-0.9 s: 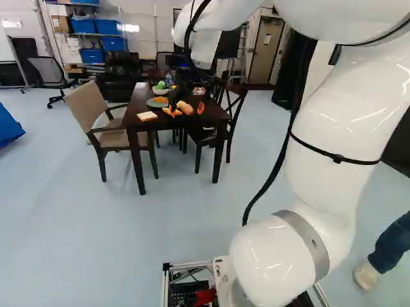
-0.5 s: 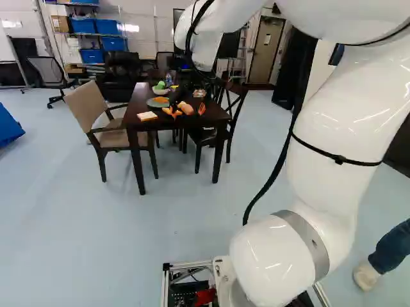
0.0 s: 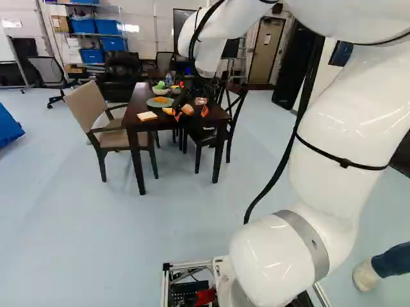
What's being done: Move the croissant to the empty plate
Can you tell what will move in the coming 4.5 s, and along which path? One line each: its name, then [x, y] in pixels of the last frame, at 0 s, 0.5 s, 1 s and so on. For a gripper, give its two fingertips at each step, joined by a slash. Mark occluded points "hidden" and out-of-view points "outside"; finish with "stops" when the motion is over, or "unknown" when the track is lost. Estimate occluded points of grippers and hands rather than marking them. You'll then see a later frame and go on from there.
robot's right gripper: [178, 121]/[203, 117] [183, 124]/[208, 120] [189, 128]/[214, 124] [196, 132]/[221, 128] [203, 135]/[228, 132] [207, 137]/[233, 136] [210, 139]/[237, 138] [211, 141]/[239, 140] stops

